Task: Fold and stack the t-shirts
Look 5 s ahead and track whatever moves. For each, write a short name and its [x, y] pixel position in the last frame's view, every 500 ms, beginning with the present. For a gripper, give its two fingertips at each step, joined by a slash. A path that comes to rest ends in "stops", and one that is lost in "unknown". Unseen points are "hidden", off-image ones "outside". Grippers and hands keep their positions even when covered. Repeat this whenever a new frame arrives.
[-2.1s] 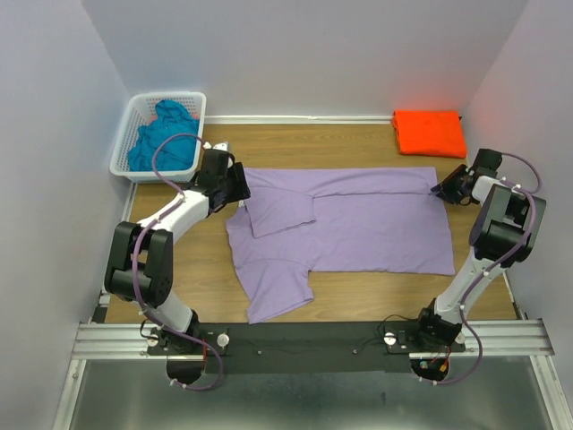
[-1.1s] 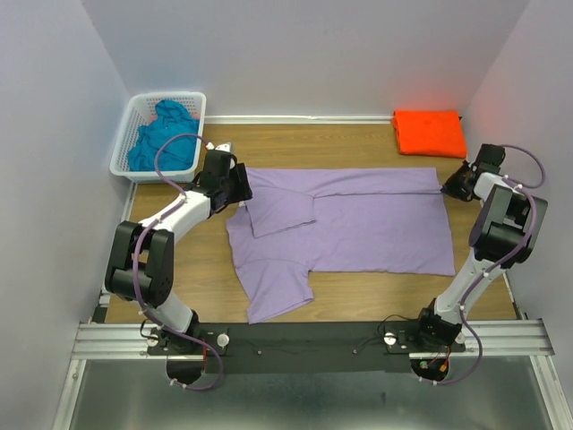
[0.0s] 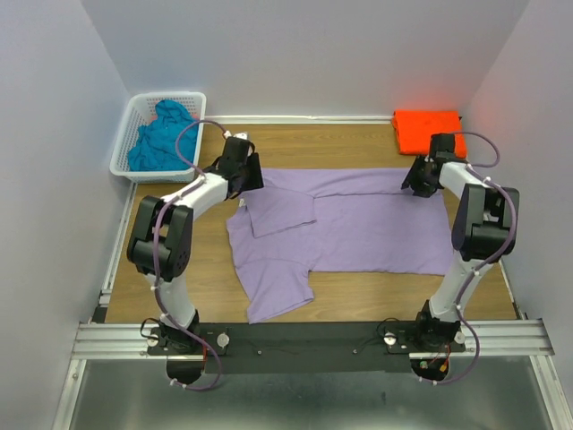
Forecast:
robot's left gripper: [245, 185]/[260, 183] [247, 176]/[261, 173] [238, 173]/[254, 170] [228, 243]/[242, 242] [235, 255]/[244, 254] [242, 255]/[242, 255] stops
robot's right gripper: [403, 188]/[413, 193] [404, 179]/[414, 184] [406, 182]/[422, 191] [413, 210]/[433, 220] [413, 215]/[432, 225] [413, 217]/[432, 227] [430, 239]/[446, 253] [444, 250]/[457, 263] [450, 259]/[462, 272] stops

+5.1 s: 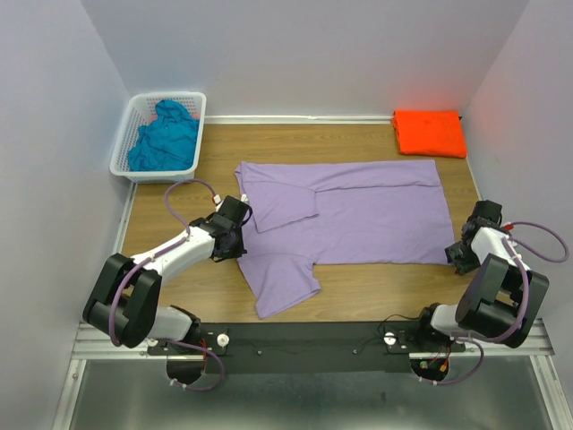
purple t-shirt: [337, 220] [337, 220] [336, 221] [335, 218] [333, 212] [333, 206] stops
robot's left gripper: [238, 255]/[238, 255] [238, 254]/[238, 254] [237, 250]/[237, 250] [236, 239]/[236, 239] [228, 221]/[228, 221] [230, 210]/[230, 210] [230, 204]/[230, 204] [231, 202]/[231, 202] [232, 200]/[232, 200] [232, 199]/[232, 199] [218, 190]/[236, 185]
robot's right gripper: [452, 263]/[458, 272] [455, 263]/[455, 263] [454, 264]/[454, 264] [458, 245]/[458, 245] [453, 232]/[453, 232] [450, 217]/[450, 217] [448, 208]/[448, 208] [443, 208]/[443, 208] [441, 206]/[441, 206] [442, 201]/[442, 201] [425, 181]/[440, 196]

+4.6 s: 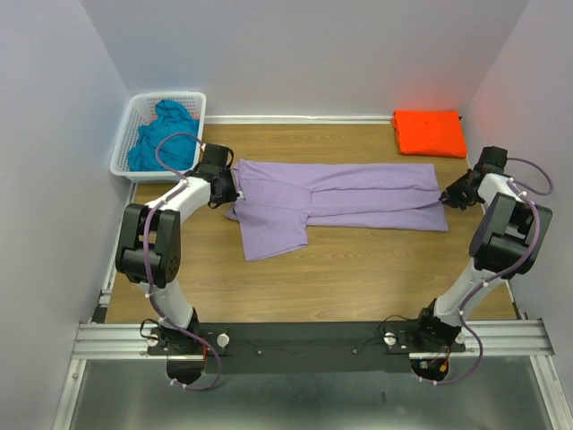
robot's left gripper: [232, 199]/[233, 198] [222, 194]/[241, 190] [250, 247]/[263, 247] [266, 246]/[266, 246] [274, 205]/[274, 205] [278, 168]/[278, 168] [282, 157]/[282, 157] [266, 161]/[283, 163] [241, 190]/[247, 190] [230, 211]/[234, 211] [222, 224]/[226, 223]
robot's right gripper: [441, 199]/[443, 202] [416, 179]/[433, 193] [397, 208]/[419, 222] [393, 215]/[415, 228] [393, 211]/[415, 224] [393, 209]/[415, 221] [391, 211]/[413, 223] [384, 205]/[406, 214] [370, 205]/[390, 213] [402, 212]/[419, 223] [419, 217]/[434, 231]

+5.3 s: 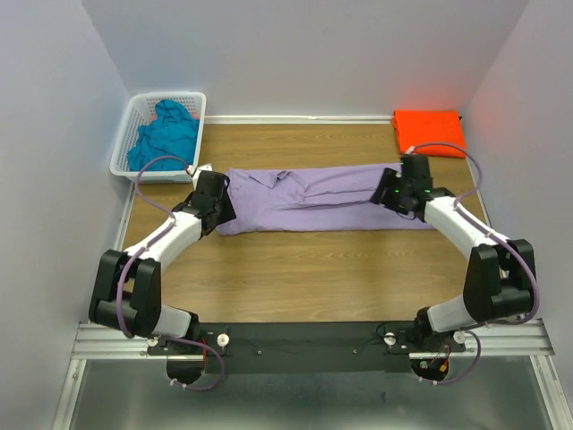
robot's left gripper: [214, 218]/[229, 213] [208, 210]/[229, 203] [209, 215]/[230, 210] [227, 213]/[241, 209] [234, 220]/[240, 218] [218, 231]/[232, 225] [240, 189]/[251, 185] [262, 194]/[269, 191] [268, 194]/[276, 192] [271, 193]/[271, 193] [263, 194]/[277, 193]
robot's right gripper: [374, 199]/[390, 206] [325, 209]/[334, 210] [318, 191]/[326, 193] [383, 184]/[391, 189] [425, 213]/[430, 220] [432, 224]/[438, 234] [368, 193]/[382, 199] [332, 189]/[344, 191] [322, 185]/[333, 186] [308, 190]/[318, 191] [306, 193]/[316, 193]

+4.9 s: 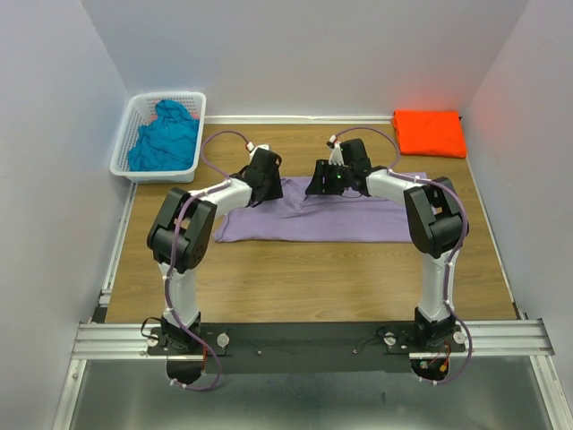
robot's left gripper: [264, 195]/[278, 193] [257, 184]/[270, 185] [261, 186]/[274, 189] [266, 185]/[278, 189] [268, 186]/[273, 187] [269, 186]/[269, 186] [267, 184]/[267, 184] [265, 183]/[265, 183] [258, 178]/[258, 178] [257, 177]/[257, 177] [252, 185]/[252, 185]
robot's right gripper: [306, 193]/[316, 193] [306, 193]/[316, 193] [306, 192]/[316, 193] [305, 192]/[316, 192] [305, 192]/[316, 193] [304, 191]/[314, 191] [302, 194]/[308, 194] [303, 193]/[303, 193] [303, 182]/[303, 182] [306, 185]/[306, 185] [301, 189]/[301, 189]

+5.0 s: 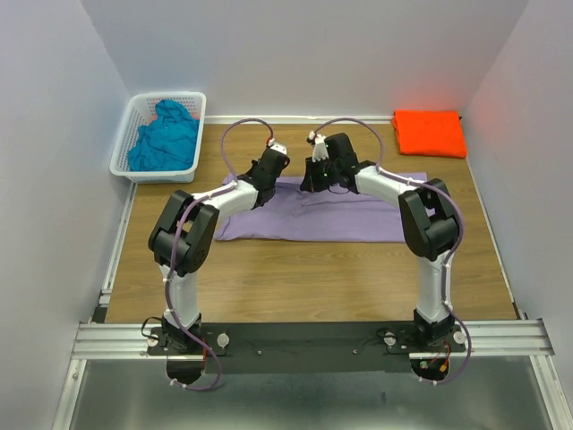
purple t-shirt: [329, 209] [329, 209] [329, 209] [329, 209] [329, 209] [324, 207] [324, 207] [328, 218] [326, 241] [314, 244] [313, 244]
robot's left gripper: [252, 184]/[252, 184] [250, 187]/[250, 187] [243, 194]/[249, 196] [237, 184]/[251, 185] [254, 190]/[255, 190] [237, 192]/[246, 190] [248, 191]/[261, 189] [252, 195]/[265, 194] [264, 171]/[277, 172] [245, 161]/[255, 160] [246, 171]/[248, 170]
robot's right gripper: [301, 189]/[301, 189] [301, 200]/[301, 200] [300, 206]/[302, 205] [299, 196]/[305, 194] [291, 198]/[294, 198] [305, 205]/[312, 204] [343, 221]/[357, 219] [342, 236]/[356, 235] [286, 269]/[300, 266] [303, 255]/[317, 251] [312, 266]/[321, 261]

